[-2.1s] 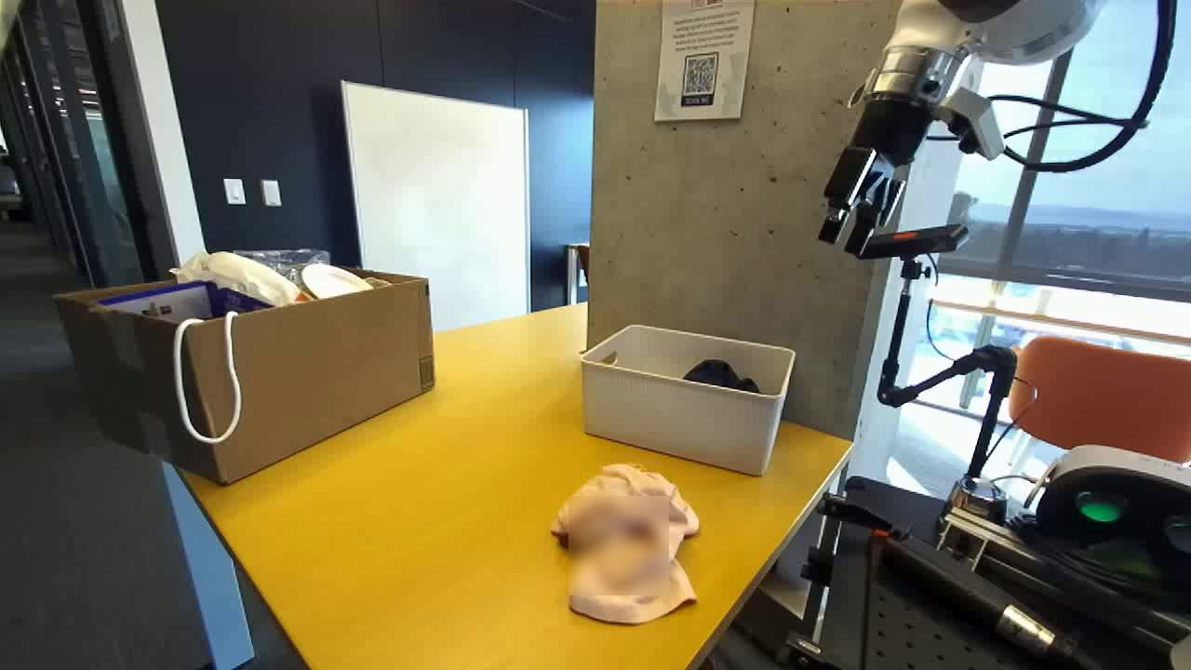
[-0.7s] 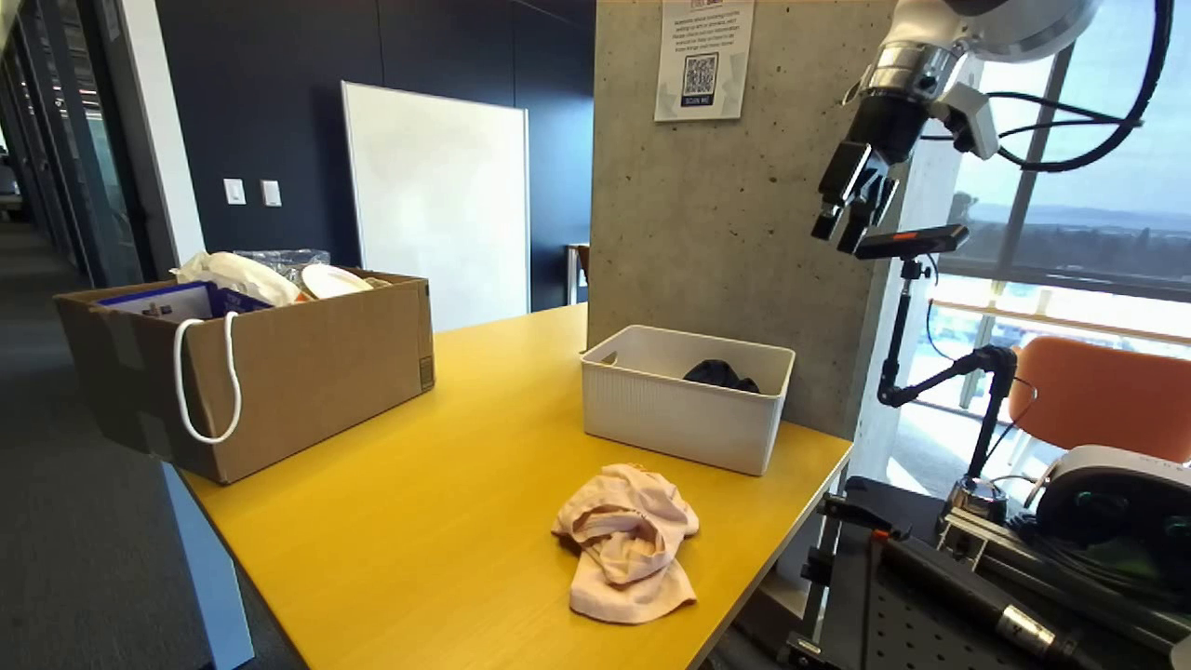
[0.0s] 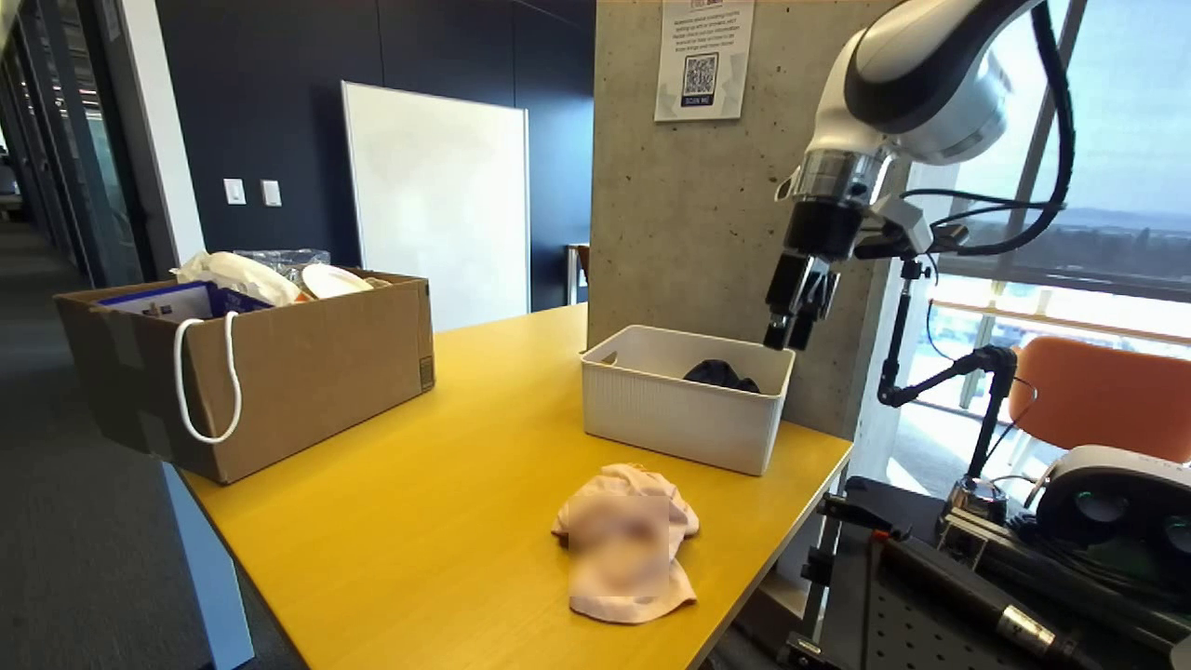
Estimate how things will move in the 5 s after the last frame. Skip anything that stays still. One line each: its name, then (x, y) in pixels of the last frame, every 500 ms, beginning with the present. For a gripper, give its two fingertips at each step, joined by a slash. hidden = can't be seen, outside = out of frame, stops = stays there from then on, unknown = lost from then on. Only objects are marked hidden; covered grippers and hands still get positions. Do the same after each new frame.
pink printed shirt: (625, 540) (625, 540) (625, 540) (625, 540) (625, 540) (625, 540) (626, 536) (625, 515) (614, 455) (600, 421) (565, 387)
gripper: (796, 347)/(775, 347) (730, 387)/(705, 398) (652, 448)/(622, 466) (661, 489)/(631, 516) (651, 503)/(620, 532) (631, 511)/(611, 528) (630, 513)/(628, 515) (633, 435)/(630, 436) (624, 369)/(622, 369) (604, 327)/(602, 328) (569, 270)/(567, 270)

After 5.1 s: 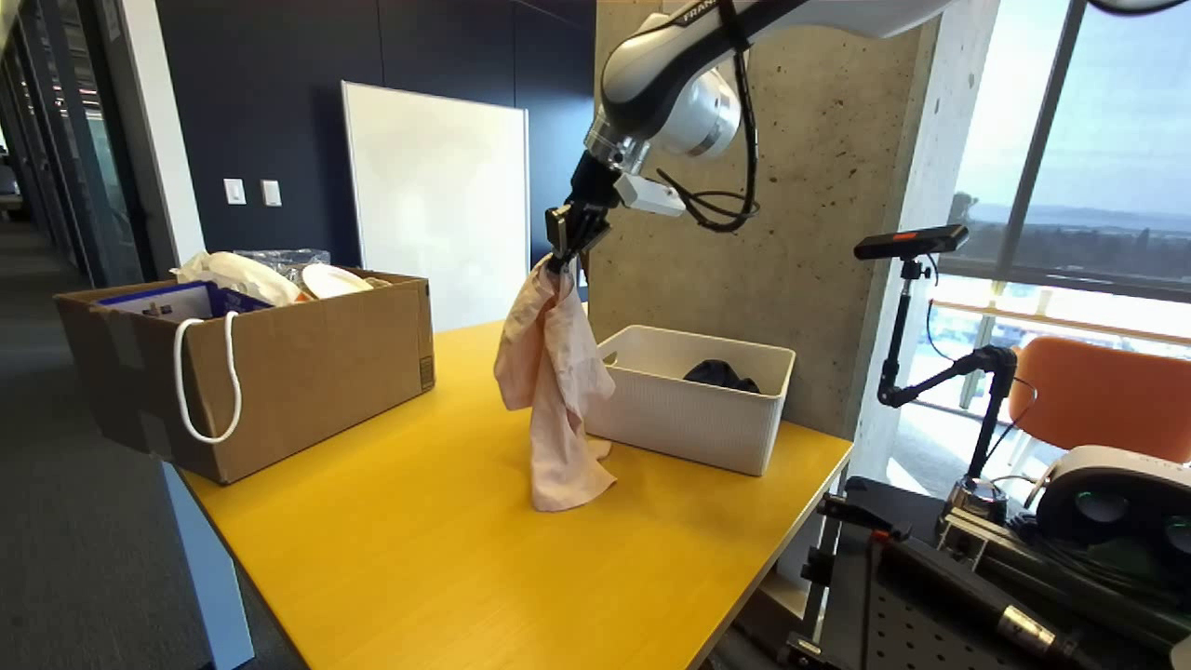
pink printed shirt: (555, 378) (492, 435) (471, 486) stops
gripper: (557, 271)/(555, 271) (478, 303)/(470, 303) (473, 303)/(442, 301) (534, 338)/(496, 332) (576, 377)/(539, 379) (587, 412)/(548, 416) (623, 450)/(588, 461) (633, 485)/(613, 508) (642, 493)/(625, 518) (660, 451)/(652, 481) (629, 452)/(632, 493)

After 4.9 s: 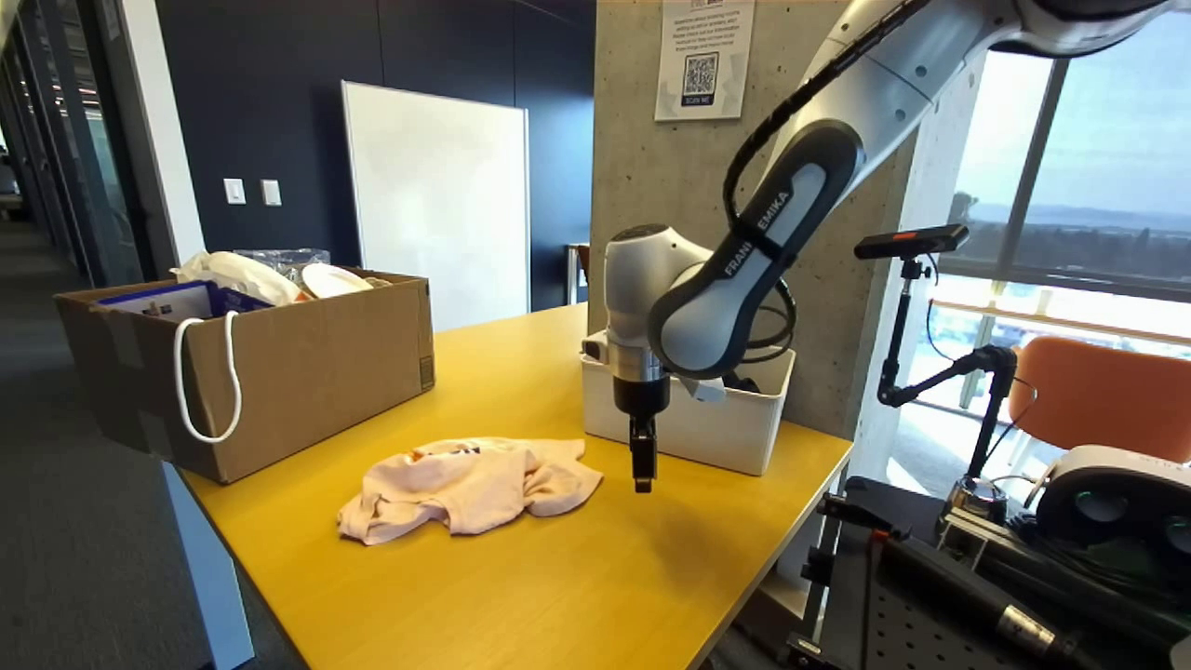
pink printed shirt: (471, 486) (471, 486) (471, 486) (471, 486) (471, 486) (471, 486) (471, 488) (474, 494) (483, 511) (502, 539) (516, 560)
gripper: (642, 450)/(644, 488) (612, 438)/(614, 480) (579, 445)/(580, 488) (544, 465)/(545, 508) (542, 491)/(543, 533) (544, 502)/(545, 542) (544, 508)/(546, 546) (544, 527)/(550, 567) (547, 559)/(559, 604) (558, 610)/(582, 661) (576, 634)/outside

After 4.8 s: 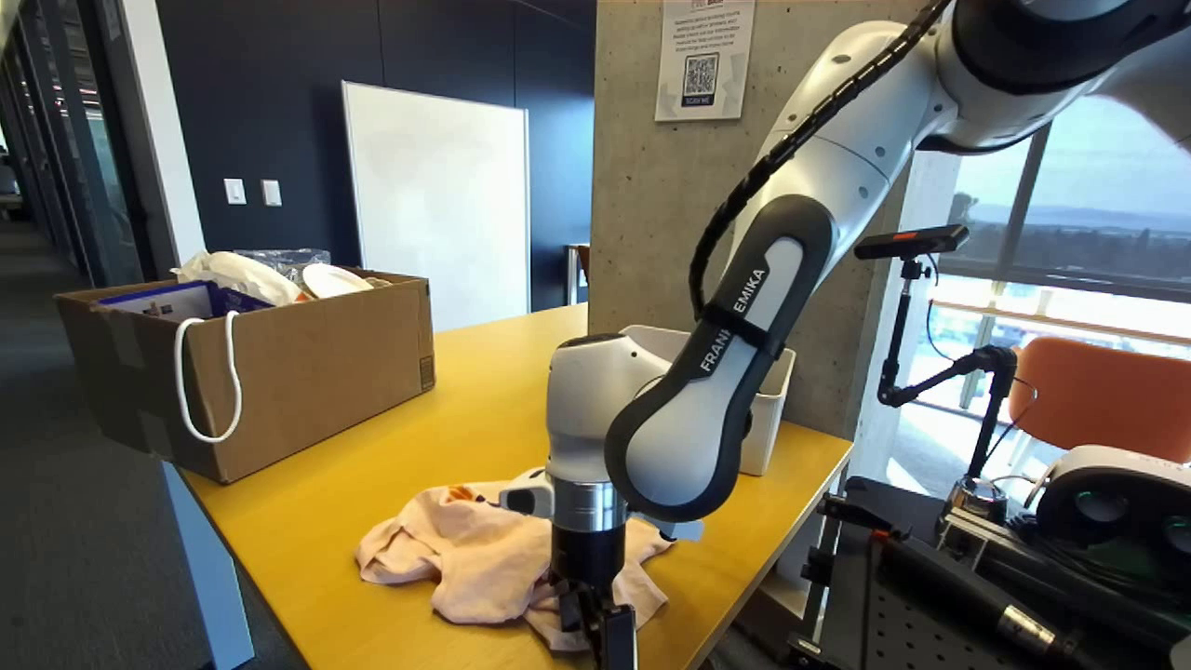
gripper: (571, 638)/outside (586, 584)/(617, 637) (591, 521)/(612, 569) (576, 512)/(591, 563) (564, 526)/(572, 564) (568, 531)/(569, 538) (560, 517)/(560, 519) (532, 496)/(532, 498) (505, 522)/(505, 524) (490, 528)/(490, 531) (473, 504)/(473, 507)

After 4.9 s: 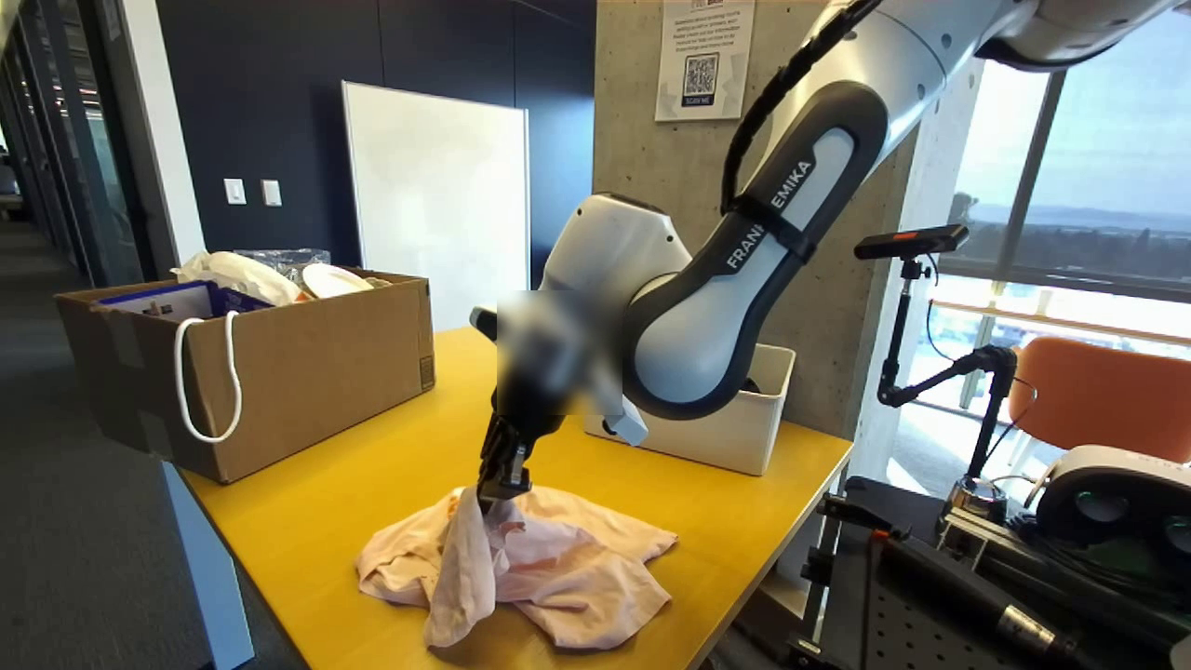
gripper: (478, 506)/(478, 508) (434, 507)/(434, 509) (408, 524)/(407, 536) (438, 498)/(431, 541) (541, 506)/(536, 561) (614, 510)/(613, 560) (637, 527)/(637, 575) (649, 577)/(654, 634) (672, 581)/(676, 637) (657, 532)/(653, 578) (627, 512)/(620, 555)

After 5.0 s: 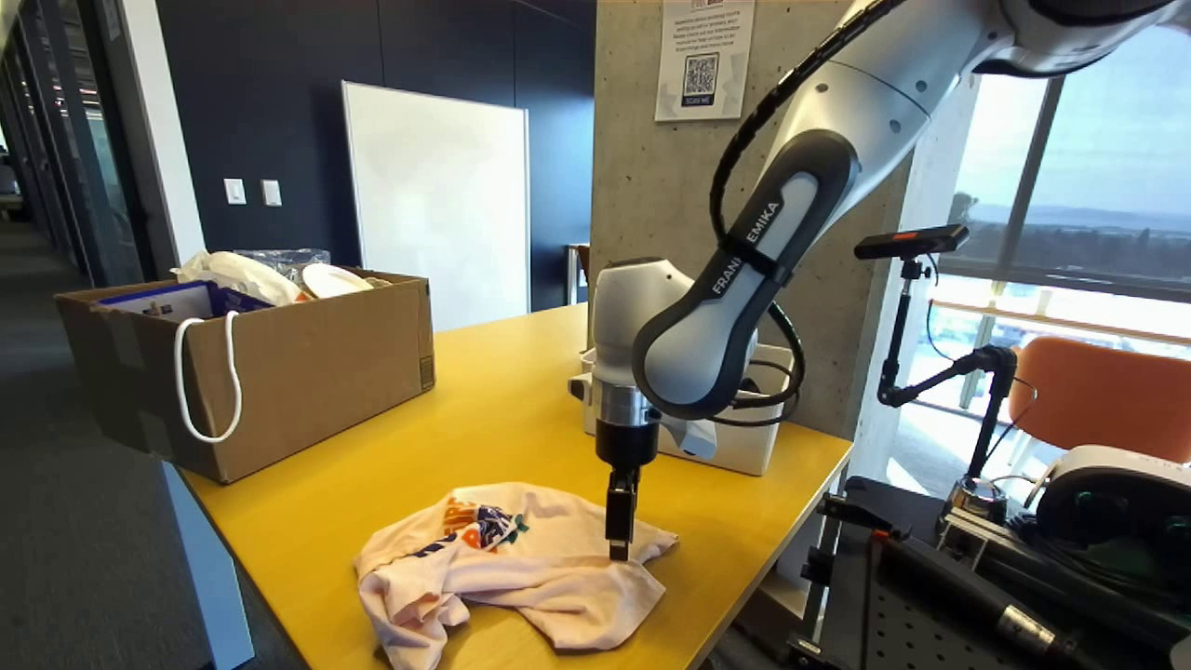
gripper: (627, 512)/(620, 555) (619, 539)/(616, 585) (614, 544)/(614, 587) (618, 547)/(625, 584) (615, 554)/(622, 590) (611, 564)/(618, 602) (609, 569)/(617, 606) (601, 566)/(607, 602) (600, 567)/(606, 600) (597, 572)/(600, 602) (592, 580)/(595, 605)

